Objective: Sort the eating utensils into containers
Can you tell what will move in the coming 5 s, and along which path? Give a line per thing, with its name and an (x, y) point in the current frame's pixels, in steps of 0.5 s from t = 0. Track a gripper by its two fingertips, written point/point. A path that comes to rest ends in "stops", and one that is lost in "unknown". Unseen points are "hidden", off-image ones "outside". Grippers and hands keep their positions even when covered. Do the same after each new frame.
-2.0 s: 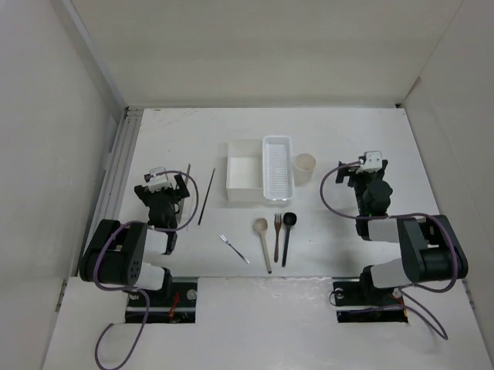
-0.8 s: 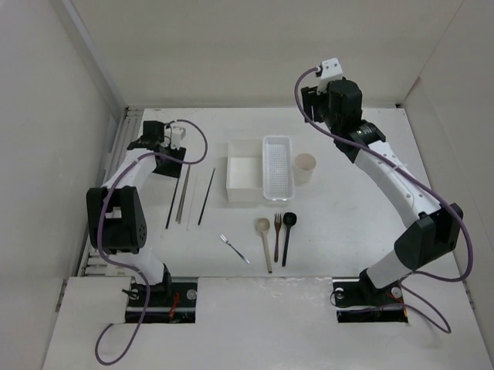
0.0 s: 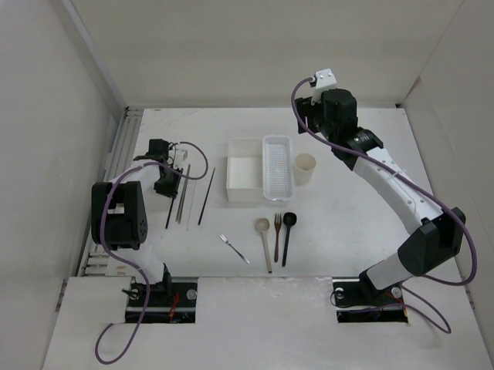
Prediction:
white chopstick: (167, 208) (165, 208) (165, 208) (163, 208) (169, 166) (185, 123) (201, 117) (211, 115) (271, 117) (278, 156) (279, 168)
robot's left gripper: (171, 196)/(175, 196) (164, 194)/(169, 194) (163, 197)/(168, 198) (165, 198)/(166, 198) (162, 168)/(163, 168) (190, 106)/(191, 106) (205, 102)/(206, 102) (202, 107)/(216, 106) (148, 120)/(174, 115) (148, 169)/(169, 165) (147, 170)/(168, 166)
robot's right gripper: (298, 115)/(318, 109) (299, 120)/(319, 113) (300, 121)/(320, 115) (304, 118)/(325, 112) (277, 129)/(300, 117) (210, 128)/(221, 114) (200, 127)/(209, 120) (204, 127)/(204, 127) (269, 123)/(269, 123) (278, 164)/(278, 164) (278, 176)/(278, 176)

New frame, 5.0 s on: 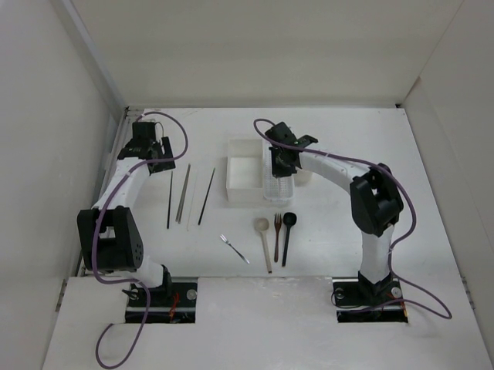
black chopstick: (170, 200) (170, 200) (170, 200) (168, 195) (164, 182) (171, 152) (191, 127) (206, 112) (221, 114) (269, 122) (277, 159)
robot's left gripper: (147, 170)/(168, 166) (146, 171)/(167, 166) (159, 190)/(167, 189) (164, 192)/(173, 192) (169, 190)/(170, 190) (164, 131)/(165, 130) (193, 101)/(194, 101) (204, 103)/(205, 103) (189, 106)/(217, 101) (153, 140)/(181, 132) (152, 146)/(179, 138)
robot's right gripper: (278, 176)/(278, 176) (275, 176)/(287, 175) (272, 146)/(285, 146) (277, 133)/(290, 133) (282, 129)/(295, 128) (241, 134)/(257, 125) (199, 128)/(207, 123) (202, 124)/(203, 124) (217, 125)/(217, 125) (272, 140)/(272, 140) (281, 170)/(281, 170)

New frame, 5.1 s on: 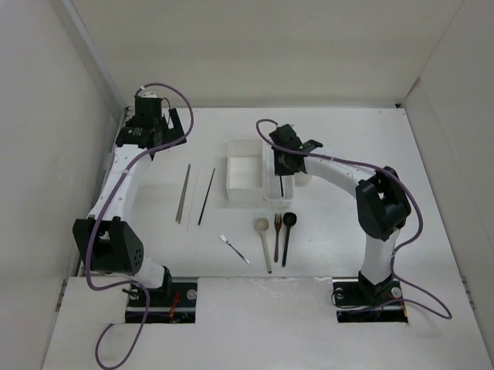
metal chopstick: (183, 193) (183, 193) (183, 193) (183, 193) (183, 193) (184, 193) (184, 193) (183, 193) (180, 193) (177, 174) (192, 110)
robot's left gripper: (152, 147)/(179, 139) (152, 147)/(180, 139) (160, 158)/(177, 154) (176, 190)/(178, 190) (177, 191)/(181, 191) (177, 192)/(183, 192) (179, 194)/(185, 194) (179, 194)/(184, 194) (178, 195)/(181, 195) (177, 187)/(177, 187) (189, 97)/(190, 97)
robot's right gripper: (281, 172)/(281, 172) (280, 172)/(283, 172) (278, 169)/(283, 169) (281, 135)/(286, 135) (289, 142)/(294, 142) (291, 145)/(295, 145) (291, 145)/(296, 145) (294, 144)/(298, 144) (294, 144)/(299, 144) (292, 143)/(299, 143) (219, 123)/(234, 111)

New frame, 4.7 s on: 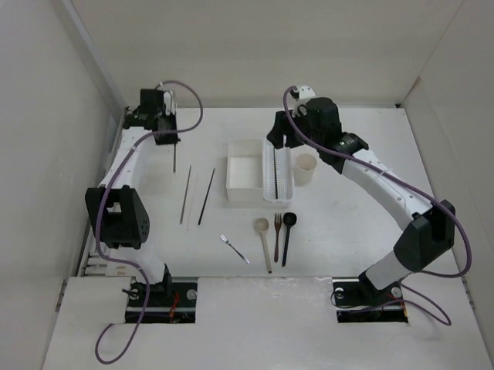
metal chopstick: (175, 136) (204, 90) (210, 92) (216, 98) (258, 128) (279, 150) (281, 158) (281, 162) (281, 165) (282, 170) (282, 172)
robot's left gripper: (176, 142)/(177, 142) (205, 96)/(206, 96) (212, 100)/(213, 99) (200, 109)/(227, 107) (172, 135)/(200, 133) (165, 166)/(191, 166) (165, 169)/(191, 169) (166, 171)/(192, 171) (166, 171)/(192, 171) (170, 172)/(188, 172) (174, 184)/(190, 185)
robot's right gripper: (267, 136)/(282, 132) (206, 121)/(218, 111) (211, 115)/(211, 115) (217, 119)/(217, 119) (264, 123)/(264, 123) (284, 161)/(284, 161) (282, 171)/(282, 171) (282, 175)/(282, 175) (283, 179)/(283, 179) (279, 179)/(286, 179) (279, 163)/(287, 163)

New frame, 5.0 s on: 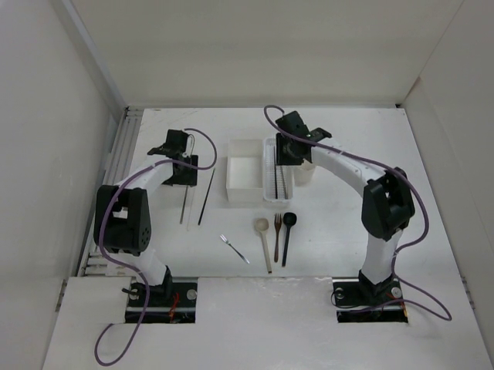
metal chopstick: (186, 194) (186, 194) (184, 193) (181, 137) (206, 109) (226, 103) (247, 107) (277, 140) (278, 156) (279, 167) (279, 171)
robot's left gripper: (174, 184)/(190, 185) (177, 193)/(190, 195) (183, 193)/(185, 193) (178, 165)/(179, 165) (210, 98)/(211, 97) (228, 104)/(229, 104) (214, 106)/(240, 104) (174, 149)/(200, 145) (166, 150)/(193, 145) stops
robot's right gripper: (279, 163)/(287, 163) (283, 147)/(291, 147) (284, 150)/(291, 150) (275, 145)/(292, 143) (213, 122)/(228, 110) (219, 127)/(221, 126) (242, 125)/(242, 125) (277, 163)/(277, 163) (277, 175)/(277, 175) (277, 180)/(278, 180) (279, 186)/(281, 186)

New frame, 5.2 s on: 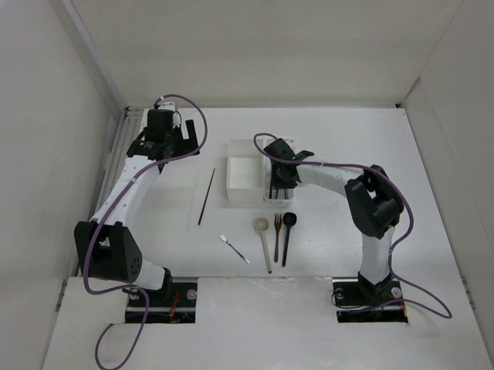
white chopstick: (192, 201) (192, 201) (192, 201) (191, 200) (186, 123) (204, 104) (219, 114) (236, 120) (272, 133) (282, 157) (281, 165)
robot's left gripper: (169, 152)/(196, 148) (176, 168)/(193, 167) (183, 189)/(199, 191) (195, 191)/(196, 192) (187, 121)/(188, 121) (204, 95)/(206, 95) (214, 109)/(215, 108) (205, 120)/(229, 116) (167, 162)/(195, 157) stops
robot's right gripper: (277, 187)/(284, 186) (275, 160)/(281, 160) (278, 148)/(286, 148) (284, 147)/(291, 147) (257, 147)/(274, 139) (217, 136)/(227, 125) (210, 137)/(219, 132) (221, 134)/(221, 134) (270, 147)/(270, 147) (279, 166)/(279, 166) (277, 173)/(279, 173)

